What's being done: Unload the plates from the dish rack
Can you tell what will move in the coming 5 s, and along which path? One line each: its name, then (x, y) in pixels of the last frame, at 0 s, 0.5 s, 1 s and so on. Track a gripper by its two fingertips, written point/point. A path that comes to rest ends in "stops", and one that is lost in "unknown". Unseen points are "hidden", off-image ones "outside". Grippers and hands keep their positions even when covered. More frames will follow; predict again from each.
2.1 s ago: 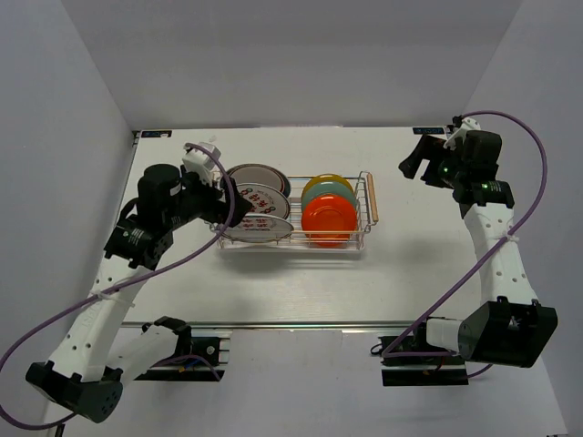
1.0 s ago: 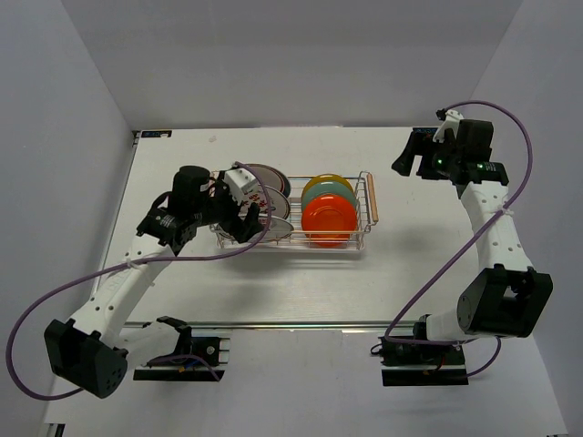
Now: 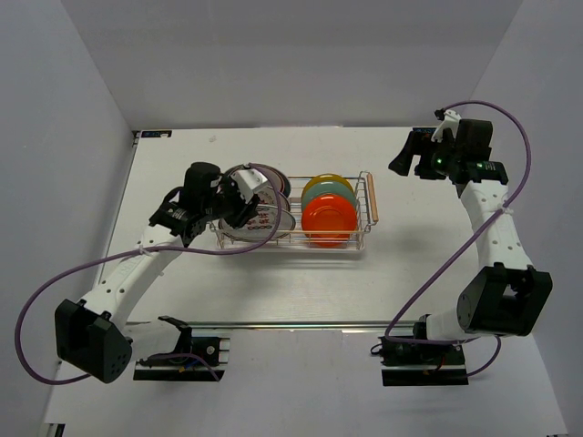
white plate with red characters: (258, 222) (259, 211) (256, 207) (262, 185) (254, 119) (167, 129) (160, 195) (161, 209) (161, 216) stops
robot's left gripper: (250, 202)/(257, 212) (250, 194)/(252, 197) (246, 190)/(247, 192) (248, 175)/(249, 177) (229, 102)/(231, 102) (148, 137)/(149, 136) (146, 207)/(147, 206) (146, 228)/(149, 216) (140, 244)/(147, 216) (143, 163)/(164, 147) (209, 131)/(225, 154)
robot's right gripper: (390, 165)/(416, 168) (390, 165)/(415, 168) (391, 164)/(416, 167) (393, 162)/(419, 164) (397, 159)/(424, 160) (396, 163)/(423, 166) (396, 168)/(423, 172) (392, 181)/(418, 186) stops

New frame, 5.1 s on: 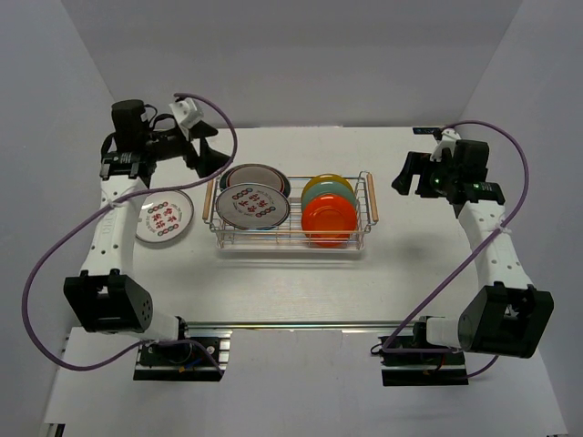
white plate with red characters: (252, 207) (252, 207) (252, 207) (253, 206) (253, 207) (253, 207) (253, 206) (254, 204) (256, 192) (238, 157) (196, 108)
robot's left gripper: (219, 132)/(232, 158) (249, 164)/(258, 189) (252, 169)/(259, 192) (250, 170)/(257, 190) (244, 157)/(255, 187) (247, 166)/(255, 195) (251, 178)/(255, 192) (251, 183)/(252, 185) (246, 179)/(246, 180) (238, 135)/(239, 136) (168, 118)/(169, 117)

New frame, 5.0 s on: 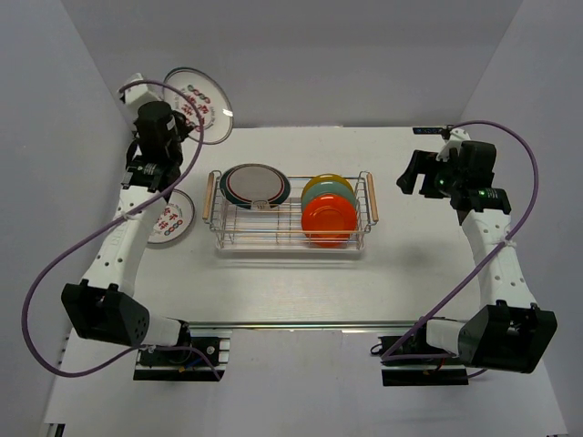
white plate with red characters: (198, 106) (141, 172) (148, 202) (153, 212) (156, 215) (158, 215) stops
robot's left gripper: (173, 115)/(174, 114) (124, 188)/(125, 187) (133, 220)/(133, 219) (136, 223)/(137, 215) (137, 232)/(142, 209) (140, 236)/(148, 209) (140, 245)/(152, 219) (141, 192)/(159, 169) (202, 112)/(222, 125) (239, 141)/(249, 167) (250, 158)/(256, 182)
robot's right gripper: (399, 181)/(427, 183) (401, 181)/(429, 184) (401, 182)/(429, 186) (401, 182)/(429, 186) (401, 182)/(429, 186) (401, 182)/(429, 187) (401, 183)/(429, 188) (401, 183)/(429, 188) (401, 187)/(428, 192) (402, 192)/(430, 198) (401, 196)/(429, 202)

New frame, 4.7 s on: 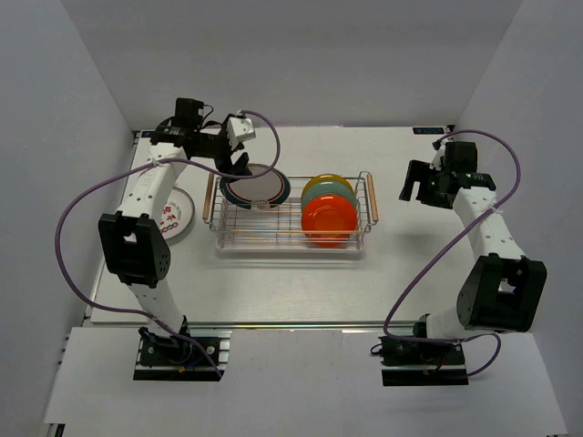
white plate with green and red rim: (255, 187) (255, 187) (255, 186) (254, 178) (239, 137) (195, 128) (151, 172) (155, 207) (160, 211) stops
robot's left gripper: (246, 148)/(253, 174) (252, 162)/(255, 175) (252, 165)/(253, 169) (248, 157)/(248, 158) (241, 126)/(242, 128) (170, 141)/(171, 140) (138, 189)/(138, 188) (144, 224)/(144, 223) (148, 239)/(153, 221) (150, 246)/(159, 219) (149, 222)/(165, 195)
robot's right gripper: (401, 197)/(429, 202) (401, 196)/(429, 202) (401, 196)/(429, 201) (402, 194)/(430, 199) (403, 186)/(431, 191) (402, 189)/(431, 194) (403, 187)/(432, 193) (404, 188)/(433, 195) (401, 189)/(429, 195) (390, 168)/(416, 162) (354, 155)/(368, 129)

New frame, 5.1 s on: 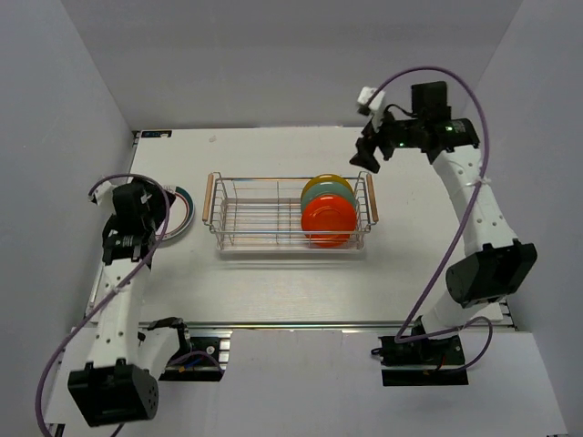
orange plate: (329, 220) (329, 220) (329, 220) (329, 220) (329, 220) (329, 221) (329, 223) (329, 226) (330, 226) (330, 227) (327, 200)
robot's left gripper: (149, 219)/(166, 193) (136, 188)/(162, 170) (142, 192)/(169, 175) stops
robot's right gripper: (350, 160)/(362, 133) (346, 211)/(343, 184) (338, 211)/(341, 185) (338, 215)/(342, 189) (339, 225)/(339, 200) (338, 228)/(337, 203) (336, 229)/(334, 209) (334, 235)/(331, 216) (329, 223)/(329, 214) (329, 222)/(329, 218) (328, 206)/(328, 203)

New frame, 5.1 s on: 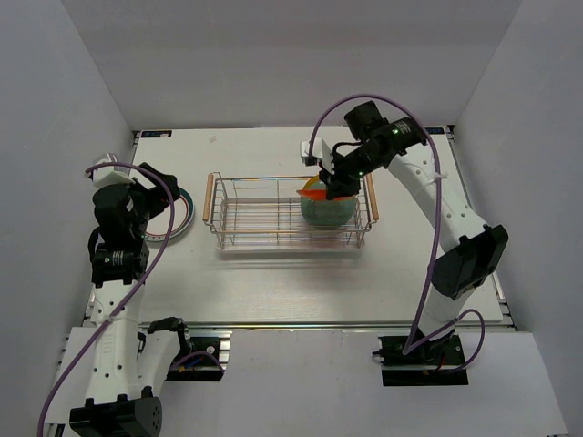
orange plate: (327, 195) (349, 149) hidden (423, 208) (417, 214) stops
robot's left gripper: (146, 193)/(173, 176) (143, 192)/(170, 176) (148, 189)/(173, 171) (154, 192)/(178, 175) (155, 194)/(179, 177) stops
robot's right gripper: (326, 197)/(326, 195) (335, 165)/(336, 163) (393, 154)/(395, 154) (409, 200)/(410, 200) (394, 205)/(405, 205) (375, 169)/(402, 166) (344, 184)/(354, 159) (340, 208)/(343, 182) (334, 208)/(338, 182) (332, 215)/(333, 189) (330, 223)/(331, 197)

